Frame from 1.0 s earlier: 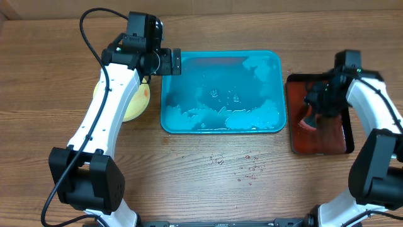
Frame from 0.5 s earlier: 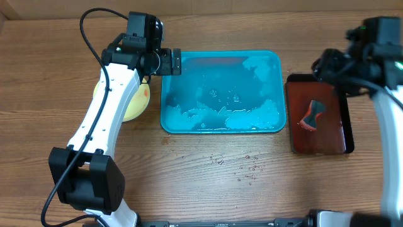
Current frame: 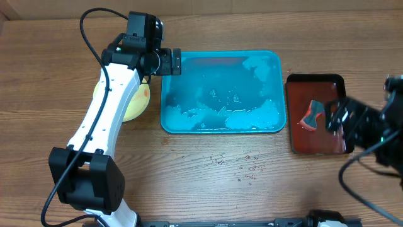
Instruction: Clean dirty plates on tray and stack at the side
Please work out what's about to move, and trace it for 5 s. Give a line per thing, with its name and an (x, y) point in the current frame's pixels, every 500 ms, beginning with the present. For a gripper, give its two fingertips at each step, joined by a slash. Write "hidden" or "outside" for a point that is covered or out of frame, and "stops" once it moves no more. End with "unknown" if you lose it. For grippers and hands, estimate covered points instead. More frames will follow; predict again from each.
robot's left gripper: (146, 64)/(177, 63) (146, 64)/(177, 63) (146, 64)/(177, 63) (146, 64)/(177, 63) (146, 64)/(177, 63) (146, 64)/(177, 63) (127, 47)/(163, 45) (109, 107)/(144, 106) (113, 129)/(147, 129) (114, 134)/(147, 134) (114, 134)/(147, 134)
robot's right gripper: (326, 104)/(362, 121) (348, 86)/(389, 99) (315, 114)/(351, 116) (296, 126)/(328, 126) stops

